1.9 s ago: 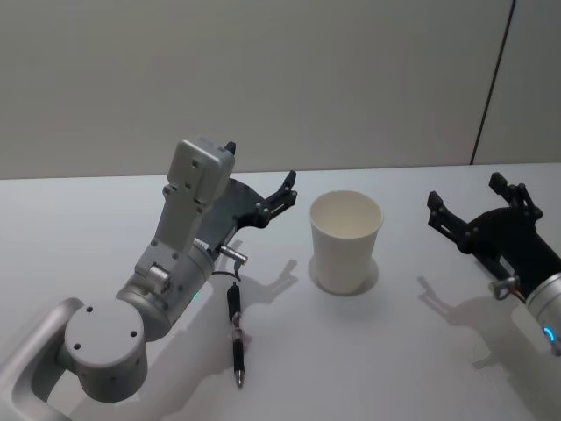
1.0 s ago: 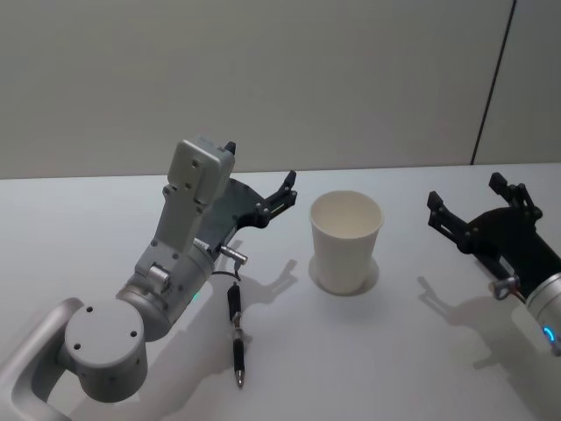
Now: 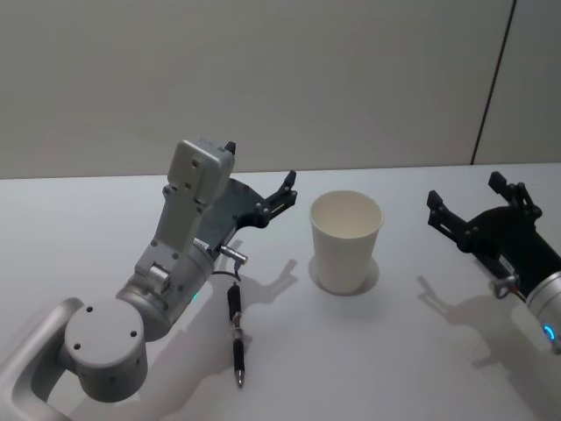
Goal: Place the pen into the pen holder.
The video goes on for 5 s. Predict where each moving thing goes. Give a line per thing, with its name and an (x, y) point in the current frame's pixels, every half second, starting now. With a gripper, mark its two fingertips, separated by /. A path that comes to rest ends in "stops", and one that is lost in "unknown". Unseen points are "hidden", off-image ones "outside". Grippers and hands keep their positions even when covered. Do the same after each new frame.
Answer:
robot's right gripper: (431, 194)/(490, 175) (440, 175)/(498, 155) (449, 168)/(505, 147) (438, 169)/(490, 148) (431, 186)/(480, 165) (428, 202)/(476, 183) (429, 220)/(476, 204) (427, 228)/(473, 214) (428, 229)/(470, 218) (430, 229)/(468, 219) (431, 230)/(465, 221)

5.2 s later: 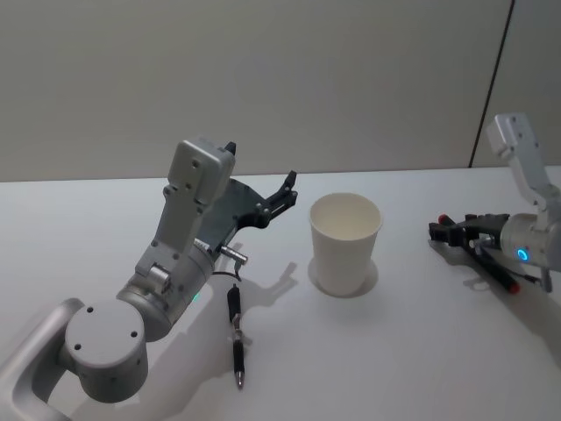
robot's right gripper: (432, 230)/(464, 222) (434, 230)/(461, 223) (437, 230)/(459, 224) (439, 229)/(457, 224) (442, 229)/(455, 225) stops

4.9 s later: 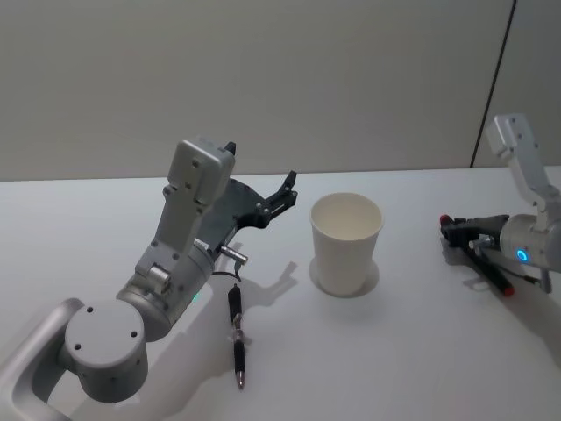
black marker with red ends: (477, 255) (477, 255) (472, 253) (468, 230) (469, 194) (448, 159) (409, 130) (371, 102) (356, 120) (341, 139) (345, 151)
robot's right gripper: (445, 228)/(454, 226) (445, 228)/(454, 226) (438, 225)/(447, 222) (439, 197)/(448, 195) (449, 150)/(459, 149) (450, 96)/(461, 95) (416, 46)/(427, 44) (347, 44)/(359, 41) (316, 67)/(327, 63) (314, 89)/(324, 85) (323, 99)/(334, 97)

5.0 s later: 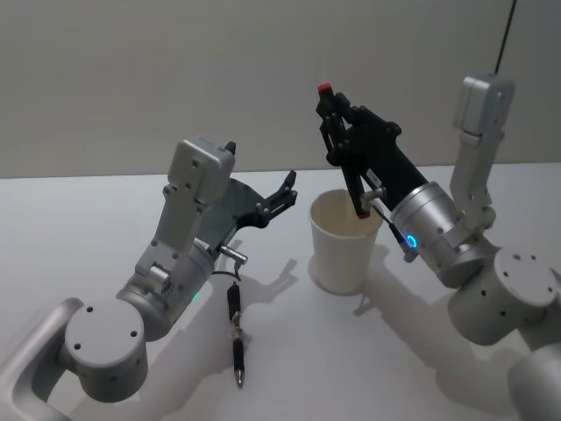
black marker with red ends: (345, 151) (342, 161) (343, 167) (344, 168) (336, 200) (345, 239) (351, 239) (360, 238) (366, 232) stops
robot's right gripper: (323, 99)/(334, 97) (322, 111)/(332, 108) (323, 117)/(332, 115) (324, 118)/(334, 116) (319, 118)/(338, 114) (306, 121)/(350, 111) (307, 121)/(358, 110) (359, 104)/(412, 97) (457, 95)/(514, 94) (528, 94)/outside (551, 94)/outside

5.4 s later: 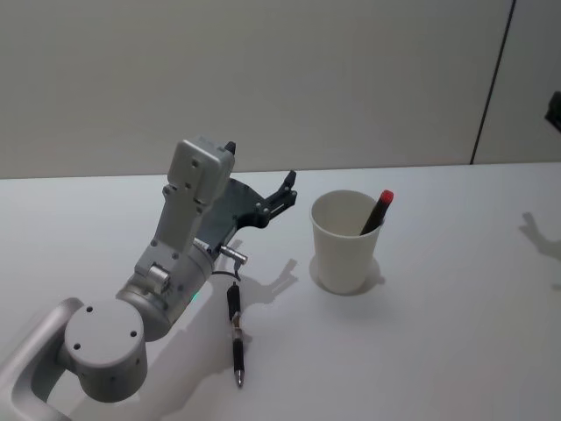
black marker with red ends: (364, 235) (355, 237) (346, 239) (337, 240) stops
robot's left gripper: (233, 148)/(289, 176) (218, 161)/(274, 188) (189, 208)/(246, 230) (191, 263)/(247, 282) (201, 285)/(257, 304) (211, 300)/(267, 319) (214, 310)/(268, 332) (211, 314)/(265, 337) (211, 316)/(261, 338) (212, 318)/(258, 338) (214, 320)/(255, 338)

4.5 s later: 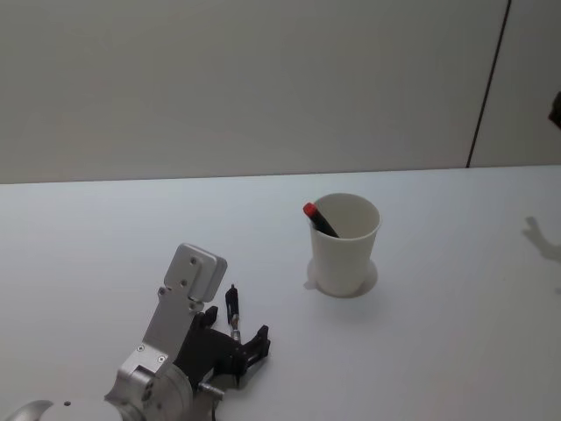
black and silver ballpoint pen: (237, 334) (237, 334) (237, 334) (237, 334) (237, 334) (235, 334) (232, 334) (231, 332) (231, 332) (227, 330) (216, 326)
robot's left gripper: (212, 318)/(258, 338) (214, 320)/(255, 338) (216, 321)/(253, 337) (219, 322)/(250, 336) (221, 324)/(247, 335) (223, 325)/(244, 334) (225, 326)/(241, 333) (227, 328)/(238, 333) (228, 329)/(237, 332) (227, 328)/(236, 332) (210, 309)/(219, 312)

